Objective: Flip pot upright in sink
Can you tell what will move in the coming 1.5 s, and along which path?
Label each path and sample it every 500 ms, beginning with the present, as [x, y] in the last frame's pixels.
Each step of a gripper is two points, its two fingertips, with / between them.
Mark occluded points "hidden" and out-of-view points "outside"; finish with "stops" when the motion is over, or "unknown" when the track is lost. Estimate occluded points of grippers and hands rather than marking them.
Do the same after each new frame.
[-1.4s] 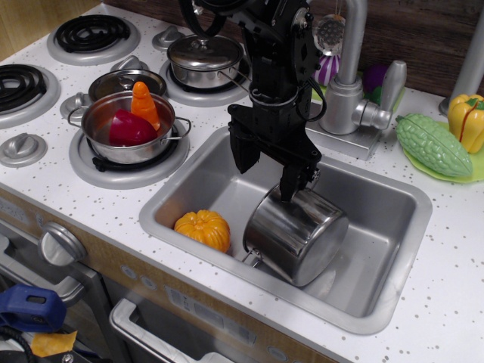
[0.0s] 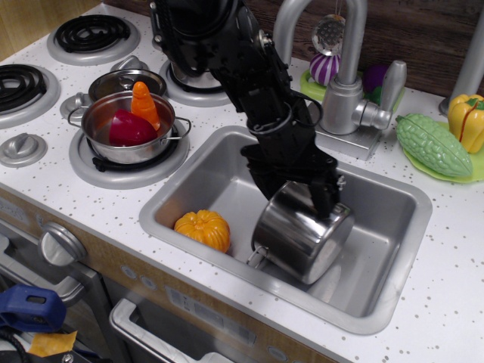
tall steel pot: [302, 232] [305, 233] [280, 225] [278, 224]
black robot gripper: [272, 203]/[324, 218] [293, 210]/[328, 219] [300, 222]/[315, 229] [309, 225]/[318, 231]

